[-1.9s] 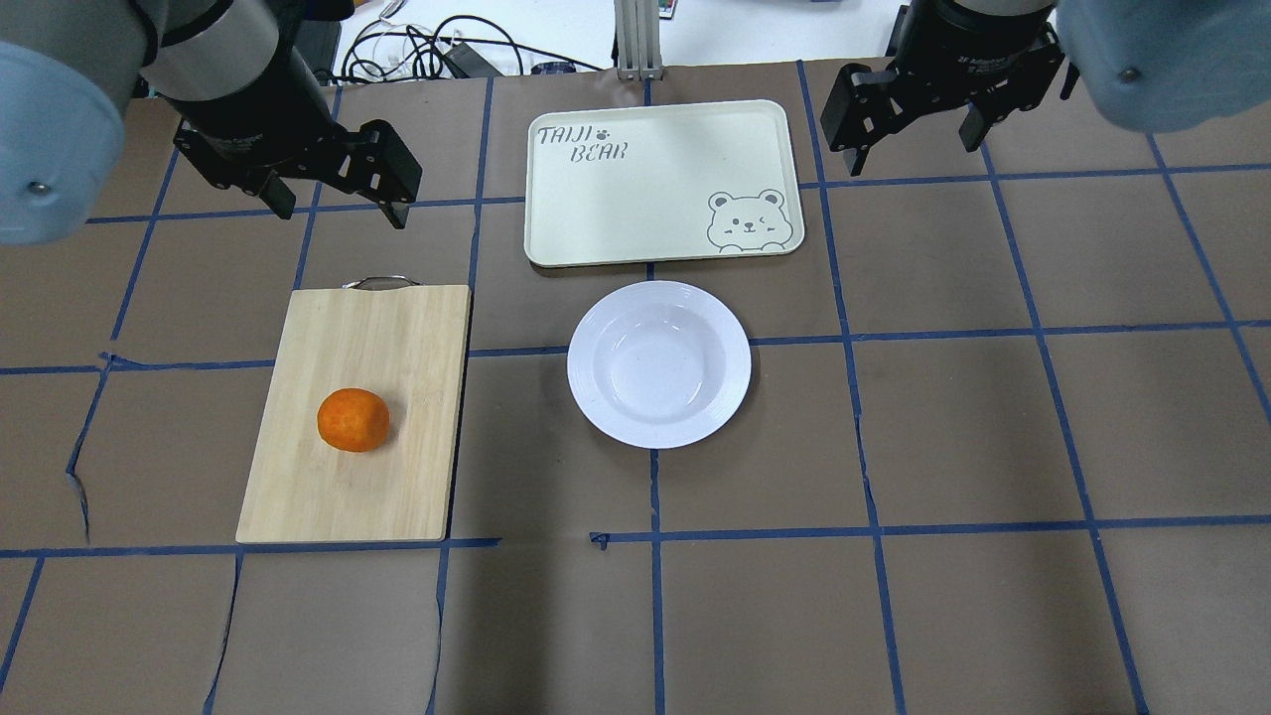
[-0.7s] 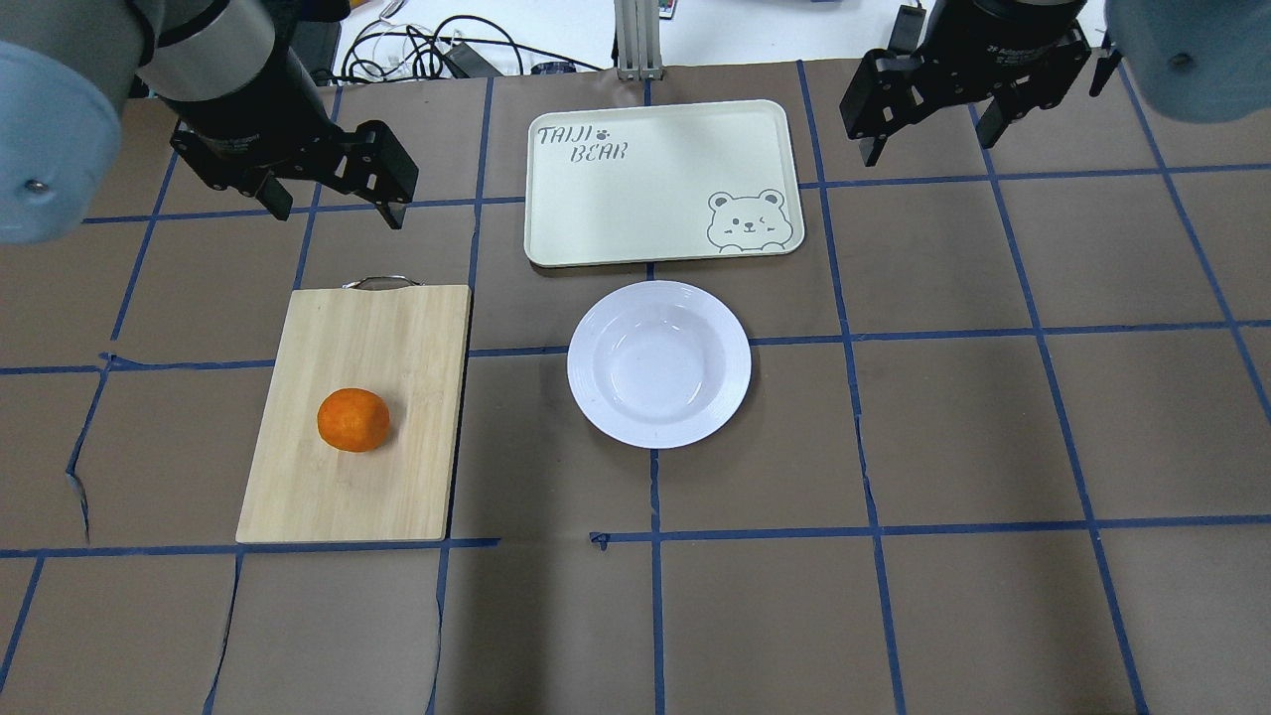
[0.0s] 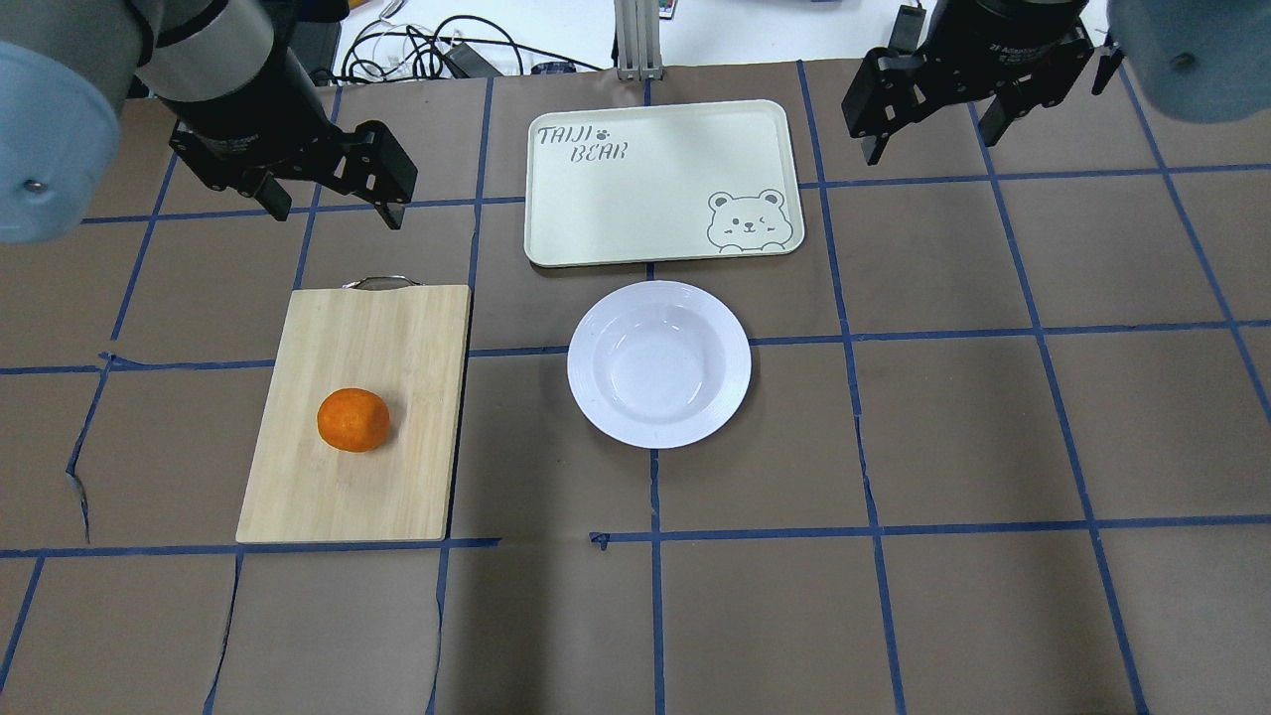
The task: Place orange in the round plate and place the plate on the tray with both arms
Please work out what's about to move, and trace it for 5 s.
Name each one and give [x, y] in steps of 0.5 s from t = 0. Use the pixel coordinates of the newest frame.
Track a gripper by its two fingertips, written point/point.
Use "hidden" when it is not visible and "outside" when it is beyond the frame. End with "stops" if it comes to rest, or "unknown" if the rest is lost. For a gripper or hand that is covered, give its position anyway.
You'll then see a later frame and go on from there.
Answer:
orange: [353, 419] [353, 419] [353, 419] [353, 419] [353, 419] [353, 419] [355, 412] [398, 370] [538, 375] [623, 377] [652, 381]
robot's left gripper: [289, 212]/[393, 219] [288, 213]/[392, 219] [288, 219]/[392, 226] [289, 323]/[382, 324] [287, 399]/[370, 401] [313, 426]/[387, 429] [331, 421]/[387, 425] [369, 382]/[425, 382] [509, 390]/[564, 379] [616, 397]/[668, 381] [624, 384]/[692, 363]

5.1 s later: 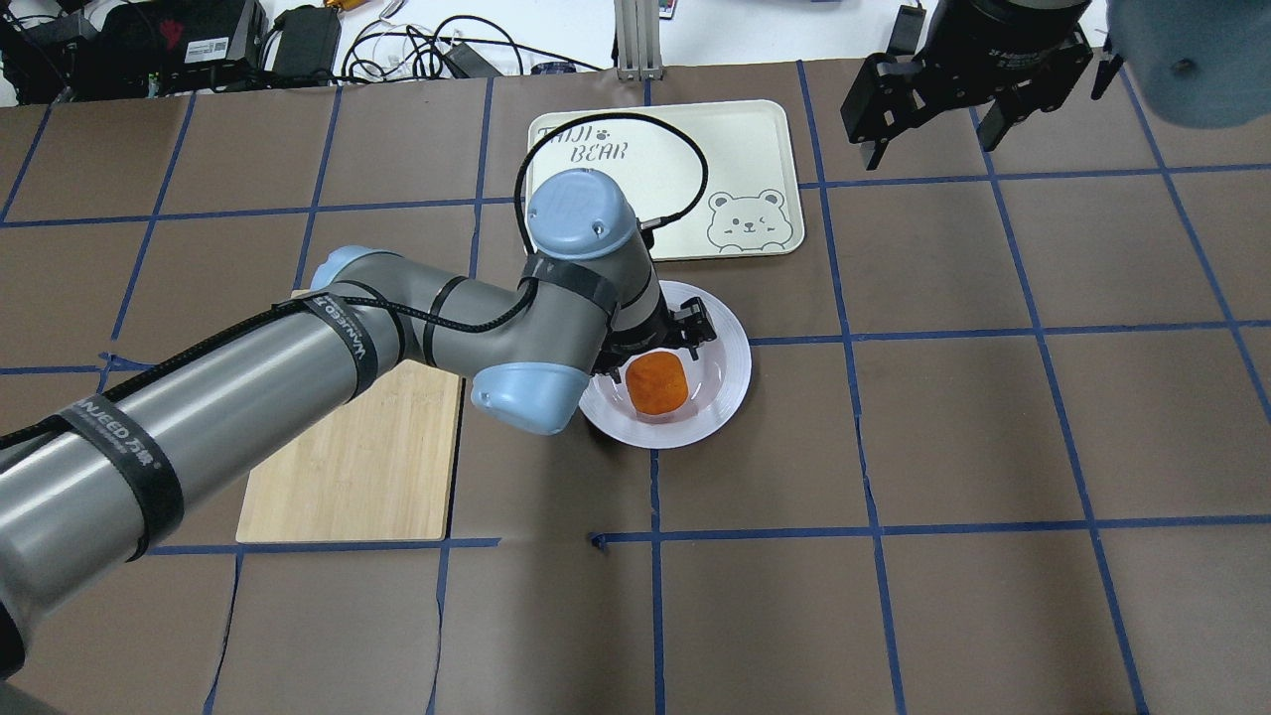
robot's left gripper: [621, 374]/[690, 352] [563, 328]/[645, 312] [515, 311]/[614, 292] [454, 312]/[563, 302] [331, 259]/[437, 264] [319, 243]/[422, 238] [309, 245]/[411, 241] stops
robot's right gripper: [871, 159]/[978, 143] [869, 168]/[974, 153] [836, 196]/[933, 191] [770, 262]/[847, 264] [729, 301]/[794, 305] [711, 344]/[772, 349] [689, 358]/[751, 366] [690, 365]/[746, 373] [708, 373]/[723, 375] [711, 368]/[720, 369] [710, 353]/[716, 354]

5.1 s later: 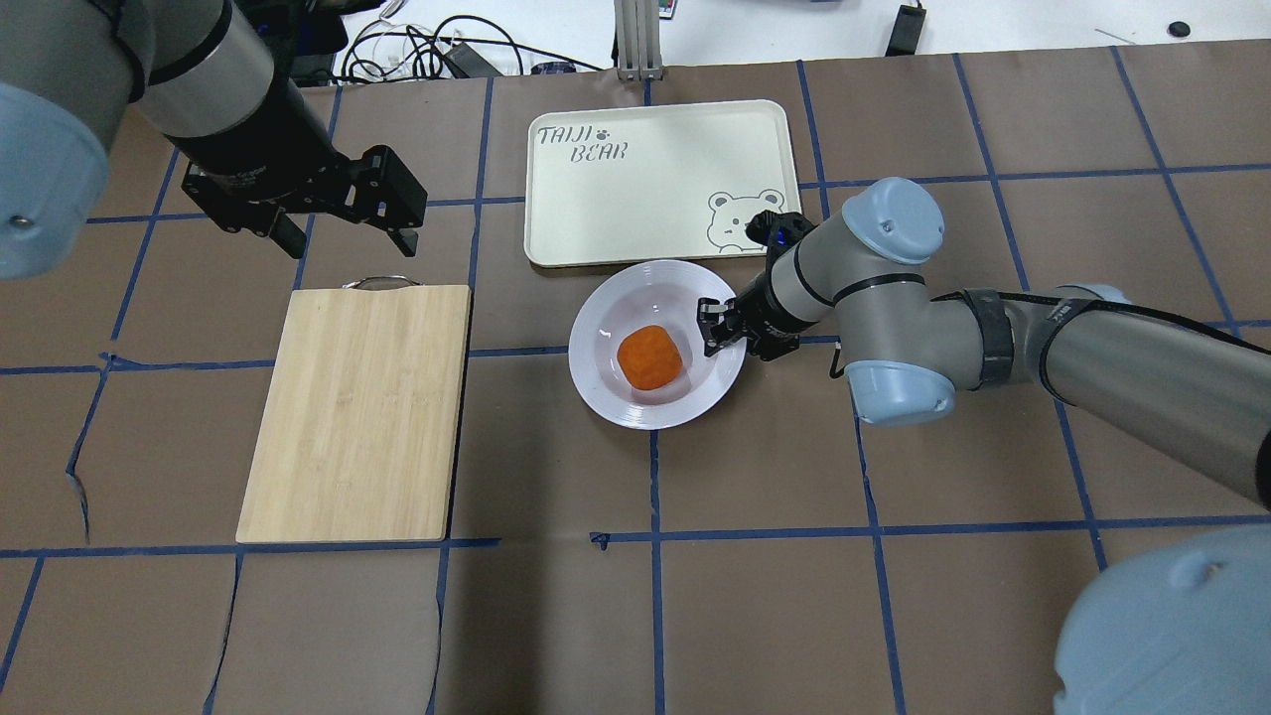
orange: [649, 357] [612, 316] [599, 239] [597, 196] [601, 192] [606, 194] [624, 203] stops
white round plate: [657, 344] [647, 309] [638, 234] [634, 192] stops
robot's right gripper: [709, 350]/[714, 351] [700, 322]/[704, 323] [688, 245]/[692, 247] [678, 196]/[681, 198] [681, 191]/[686, 194] [698, 181]/[722, 194] [768, 146]/[822, 159] [848, 130]/[933, 134] [912, 160]/[1026, 153] stops

